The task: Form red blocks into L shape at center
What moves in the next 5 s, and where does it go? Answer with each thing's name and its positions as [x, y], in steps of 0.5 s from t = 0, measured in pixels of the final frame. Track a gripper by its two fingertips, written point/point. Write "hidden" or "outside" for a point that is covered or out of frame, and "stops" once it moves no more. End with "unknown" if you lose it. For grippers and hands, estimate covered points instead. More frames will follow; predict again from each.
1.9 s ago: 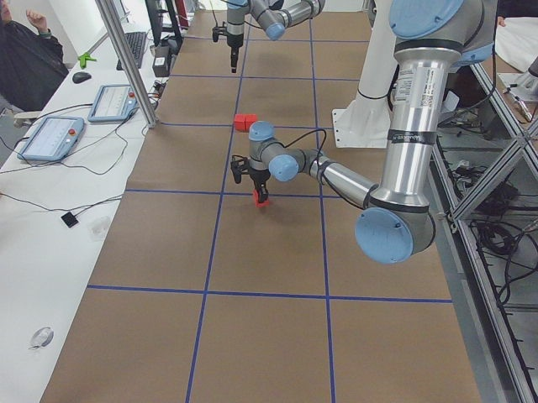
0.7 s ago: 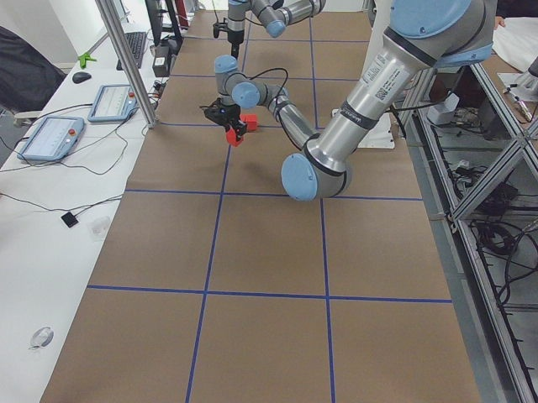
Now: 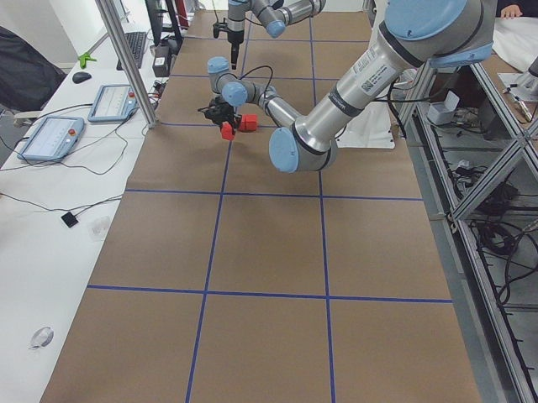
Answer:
red block: [228, 131] [228, 129] [230, 128] [235, 129] [238, 129] stops
robot's left gripper: [234, 135]/[223, 132] [231, 130]/[221, 129] [237, 130]/[227, 129] [243, 131]/[233, 130] stops

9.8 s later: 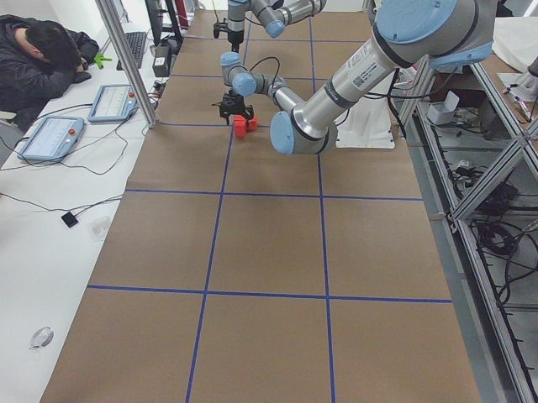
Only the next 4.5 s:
robot's left gripper: [247, 126]/[229, 125] [245, 125]/[227, 123] [247, 115]/[230, 109] [249, 134]/[236, 123] [239, 173]/[233, 158] [223, 216]/[226, 195] [219, 260]/[222, 232] [227, 282]/[230, 252] [240, 297]/[243, 266] [243, 299]/[245, 269]
robot's right gripper: [234, 68]/[235, 58] [234, 68]/[235, 58] [231, 63]/[232, 54] [229, 60]/[230, 50] [230, 49]/[231, 40] [234, 17]/[235, 8] [247, 8]/[248, 0] [253, 10]/[254, 2] [252, 6]/outside [256, 1]/outside

